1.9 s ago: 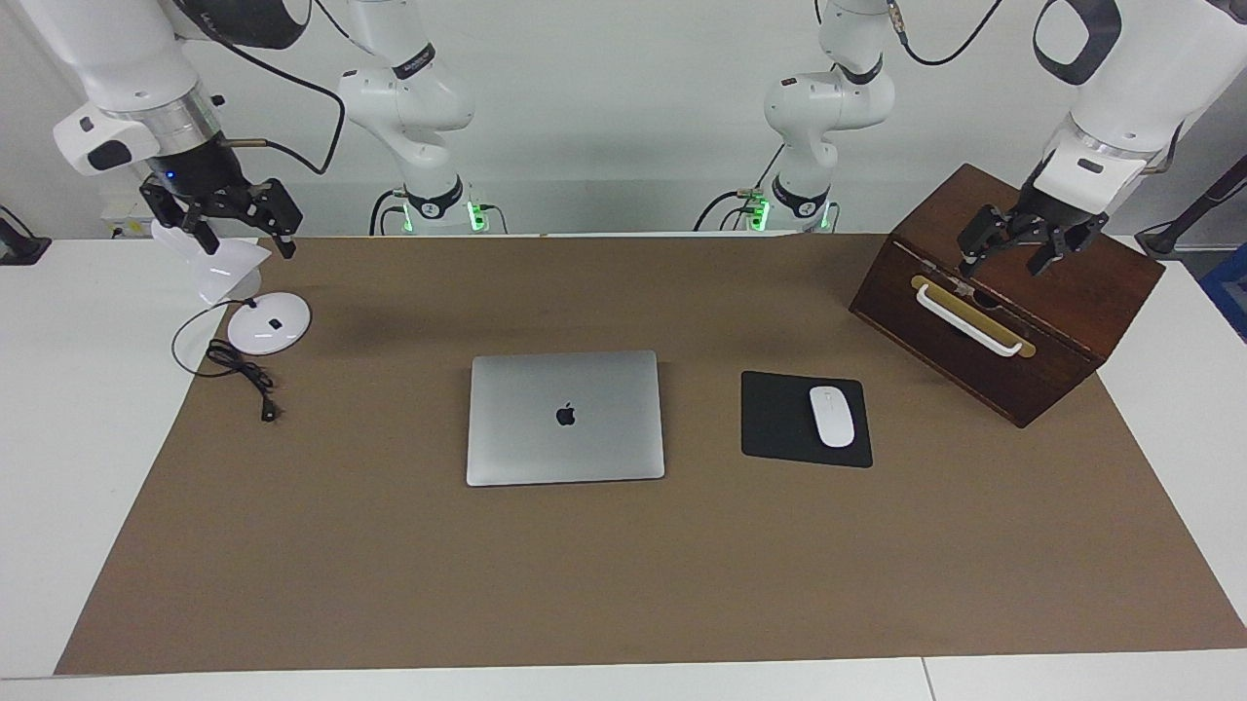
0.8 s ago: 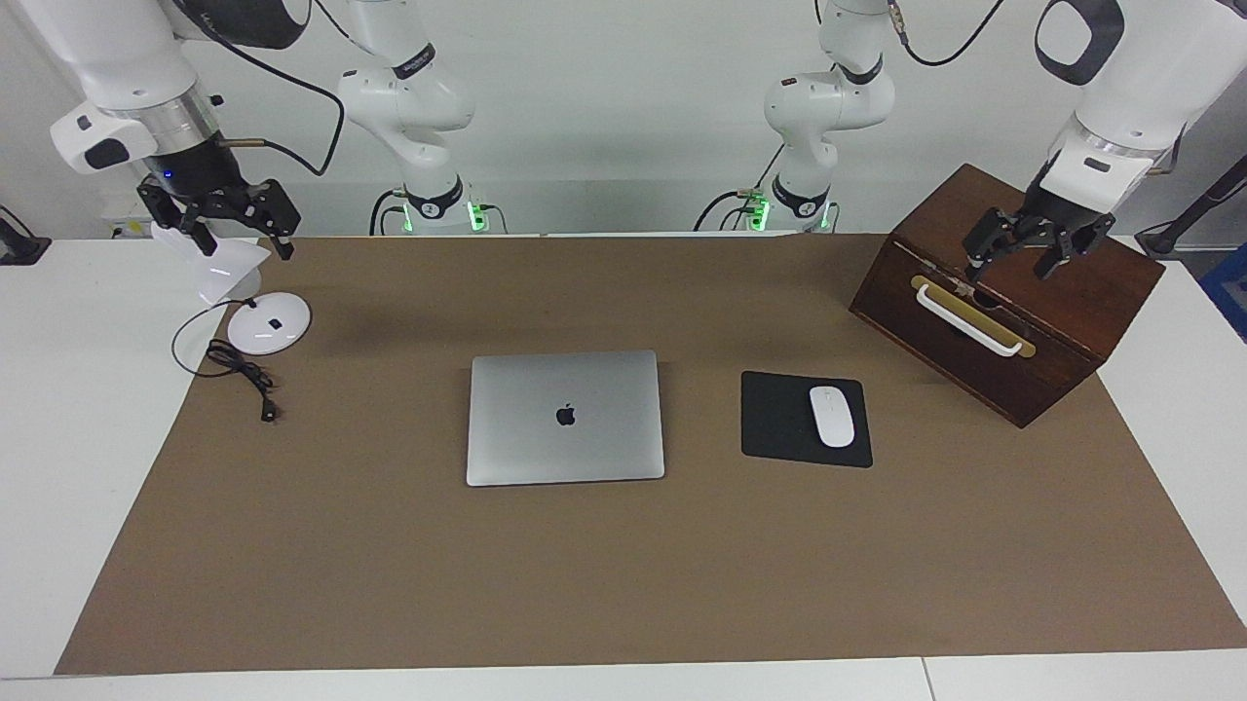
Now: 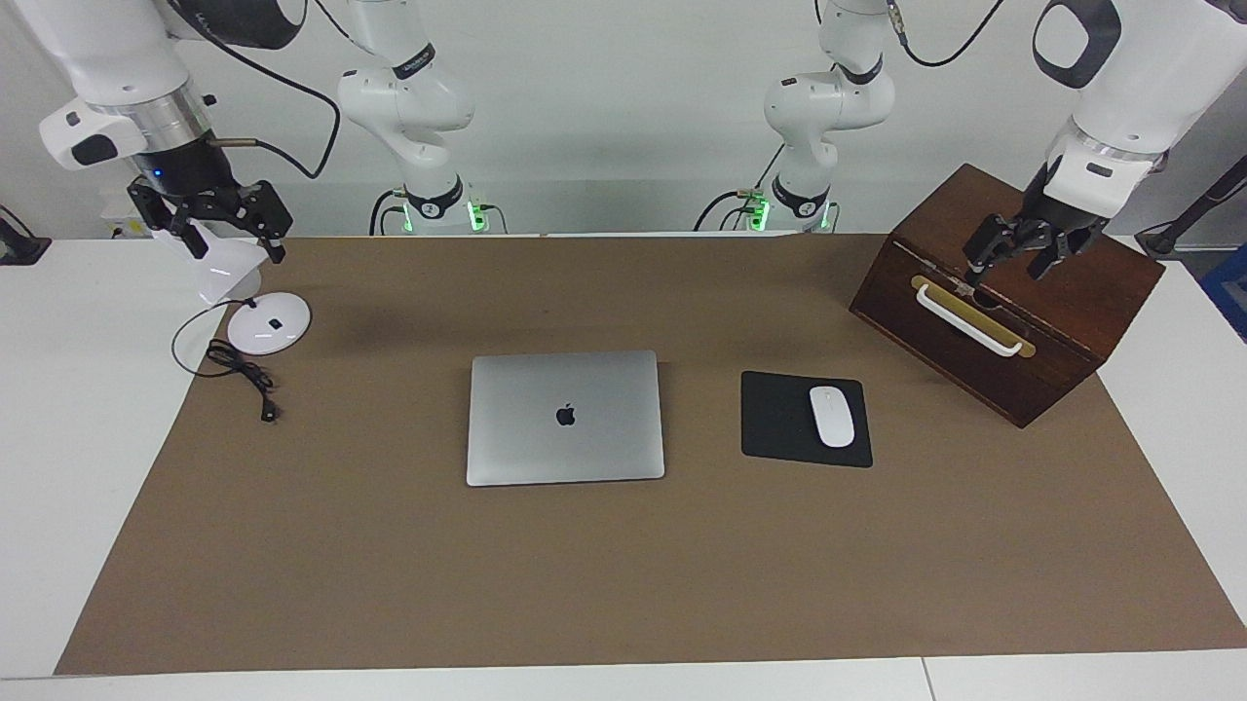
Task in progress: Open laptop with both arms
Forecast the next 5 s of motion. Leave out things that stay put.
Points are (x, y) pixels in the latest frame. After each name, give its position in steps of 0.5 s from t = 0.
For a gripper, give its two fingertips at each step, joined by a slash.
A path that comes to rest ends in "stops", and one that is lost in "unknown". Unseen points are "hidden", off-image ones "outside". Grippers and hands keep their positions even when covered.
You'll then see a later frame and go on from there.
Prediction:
robot's left gripper: (978, 278)/(1037, 271) (993, 283)/(1014, 280) (992, 284)/(993, 284) (959, 305)/(960, 305) (893, 320)/(893, 320) (837, 335)/(837, 335) (767, 335)/(768, 335) (713, 333)/(713, 334) (680, 340)/(680, 340) (660, 346)/(660, 346) (649, 361)/(650, 361)
robot's right gripper: (203, 253)/(276, 258) (205, 254)/(278, 258) (204, 255)/(277, 259) (212, 263)/(283, 267) (210, 267)/(282, 272) (218, 270)/(289, 274) (273, 322)/(329, 321) (375, 342)/(414, 337) (438, 346)/(465, 345) (466, 342)/(495, 343) (480, 348)/(506, 353)

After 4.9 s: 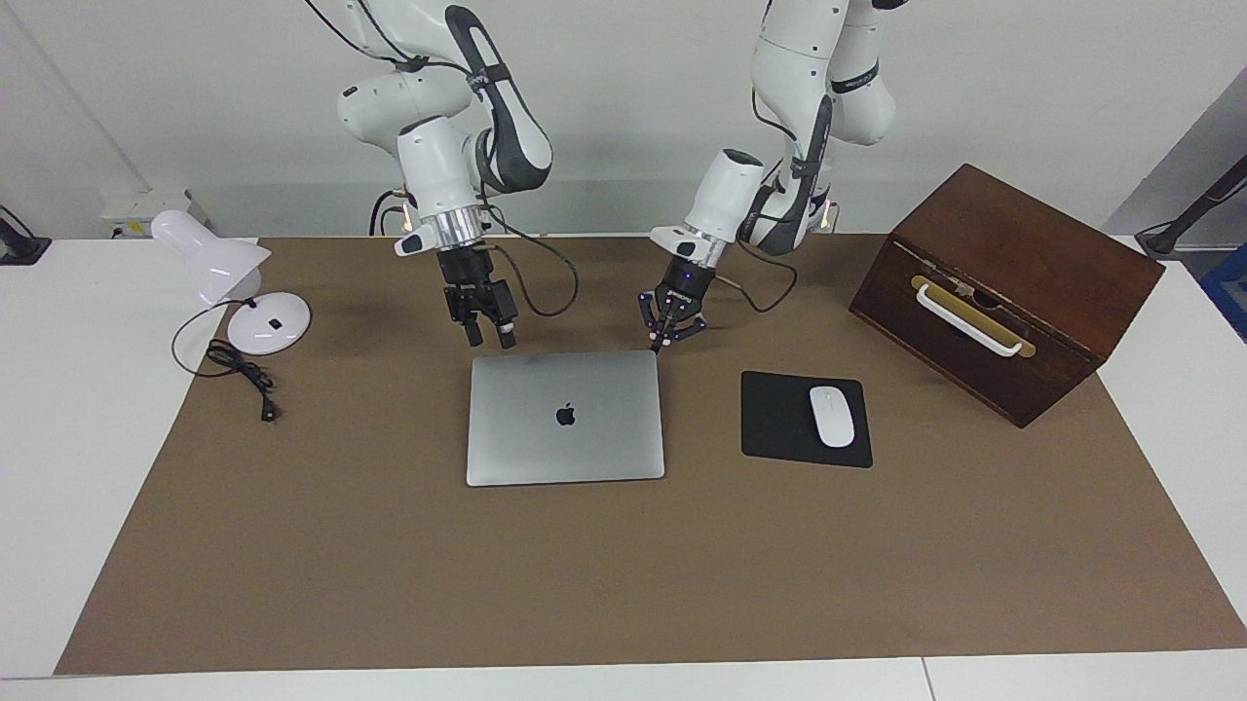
robot's right gripper: (480, 347)/(509, 351) (492, 342)/(511, 349) (502, 344)/(513, 353) (509, 349)/(521, 360) (515, 359)/(527, 371) (525, 359)/(539, 370) (544, 349)/(559, 360) (538, 353)/(552, 365) (541, 366)/(555, 379) (541, 366)/(555, 379) (538, 383)/(551, 395)

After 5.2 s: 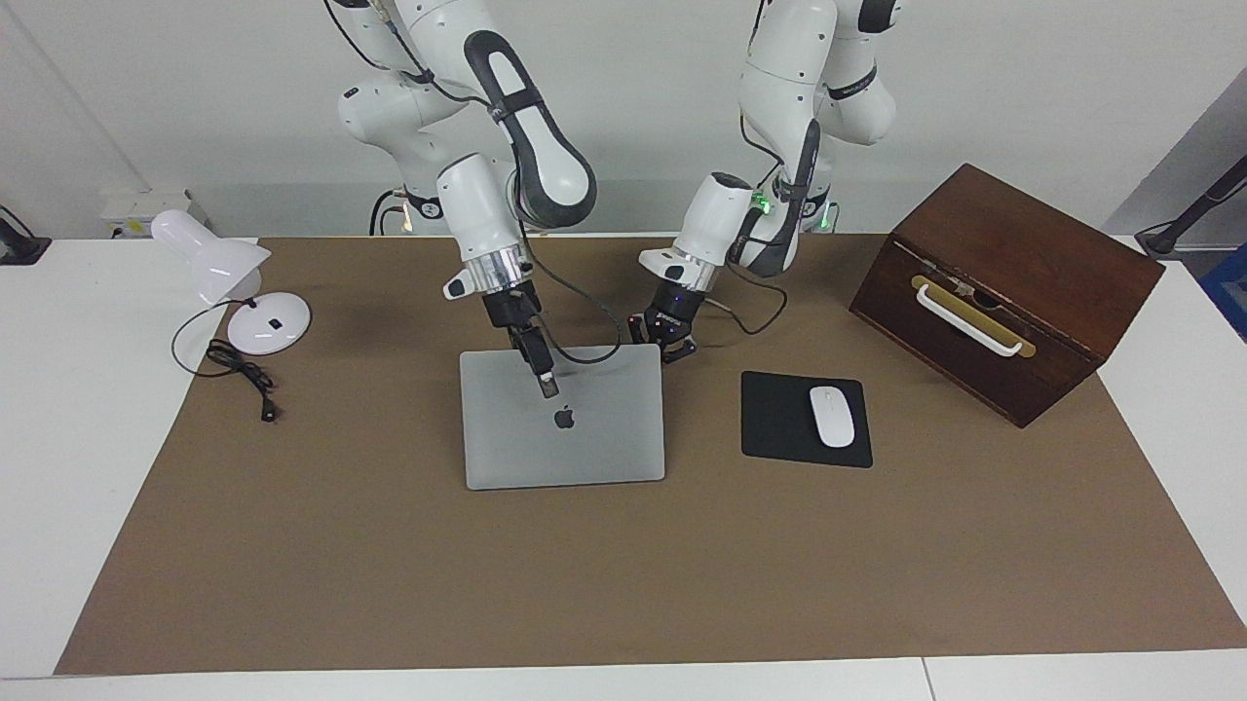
robot's right gripper: (538, 385)/(551, 396) (535, 396)/(548, 404) (530, 418)/(541, 424) (519, 441)/(530, 447) (508, 450)/(518, 456) (501, 456)/(514, 462) (506, 457)/(524, 464) (496, 460)/(521, 465) (481, 465)/(517, 466) (466, 469)/(510, 466) (464, 467)/(508, 465)

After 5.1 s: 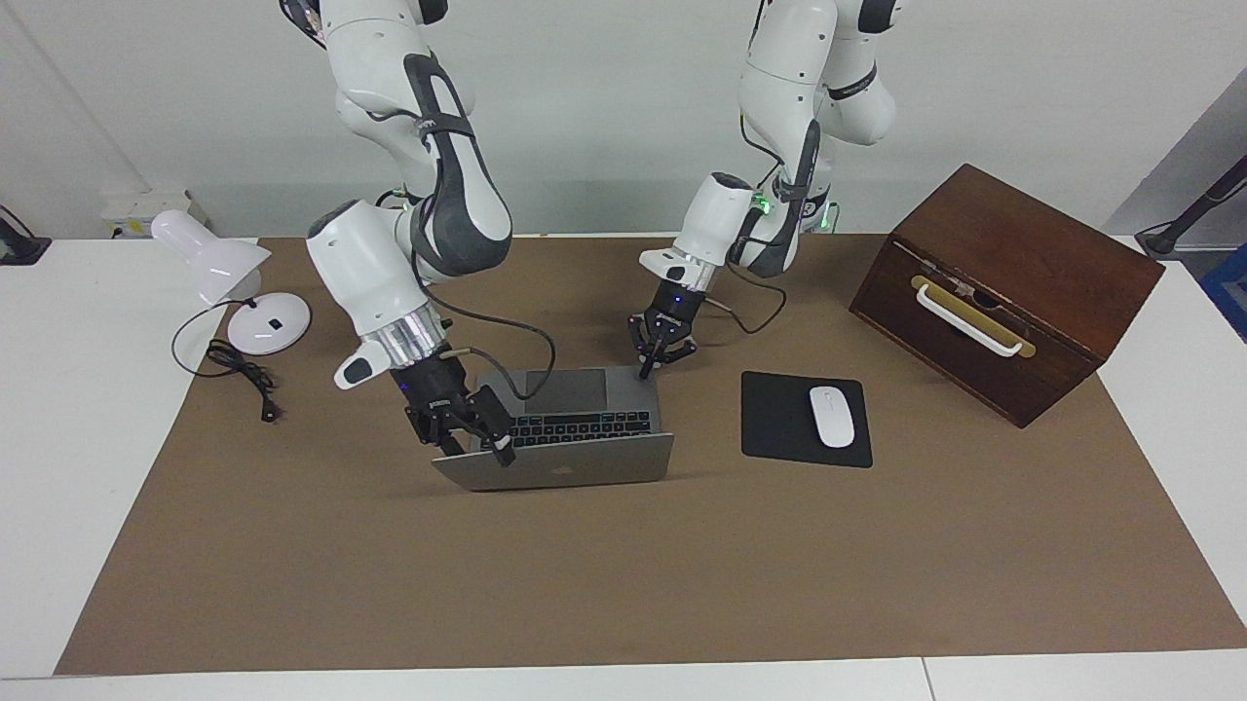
robot's left gripper: (642, 379)/(643, 379) (643, 379)/(643, 379) (643, 379)/(643, 379) (643, 379)/(643, 379) (641, 380)/(642, 380) (645, 369)/(645, 369) (670, 336)/(670, 337) (734, 310)/(736, 310) (793, 279)/(840, 281) (889, 282)/(943, 274) (966, 259)/(1020, 249)
robot's right gripper: (463, 465)/(507, 463) (440, 461)/(486, 461) (419, 435)/(471, 435) (344, 378)/(407, 383) (251, 305)/(319, 307) (264, 276)/(327, 279) (280, 271)/(341, 276) (278, 265)/(341, 269) (289, 262)/(353, 265) (296, 242)/(361, 245) (274, 225)/(341, 230)

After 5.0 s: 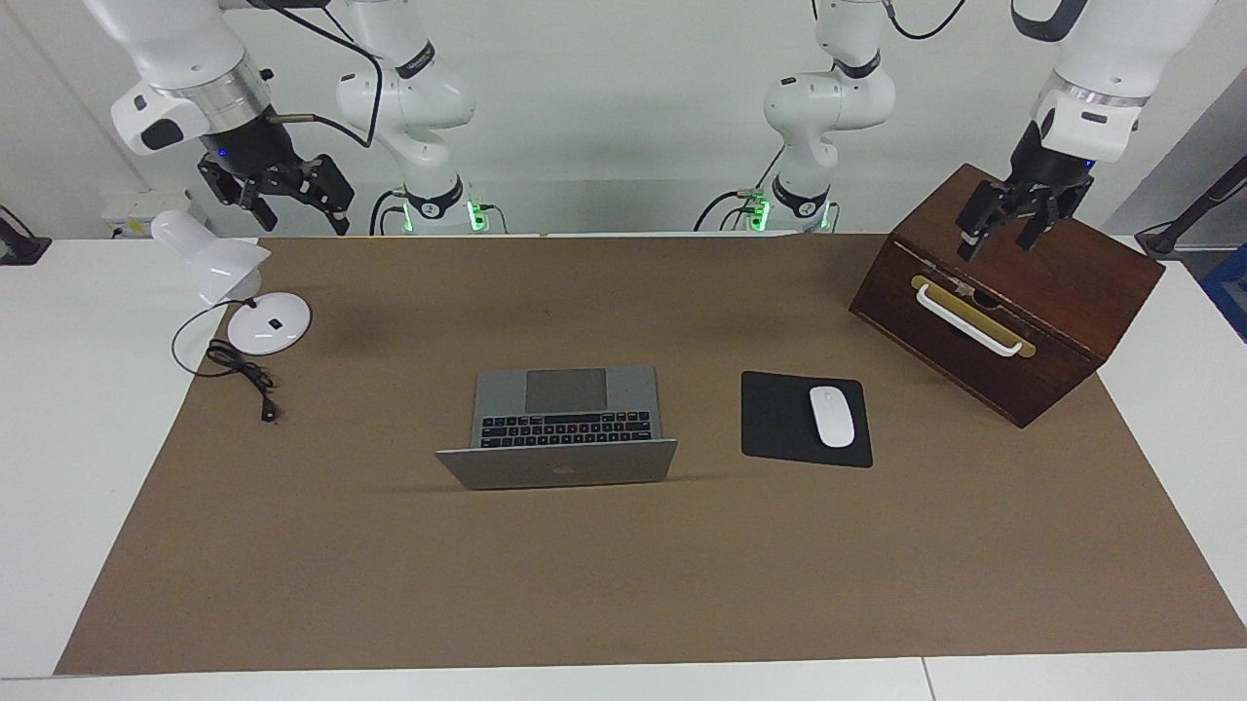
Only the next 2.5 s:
robot's left gripper: (969, 257)/(1022, 247) (996, 242)/(1053, 230) (967, 253)/(1022, 241) (957, 261)/(1012, 250) (963, 267)/(1023, 261) (958, 271)/(1018, 267)

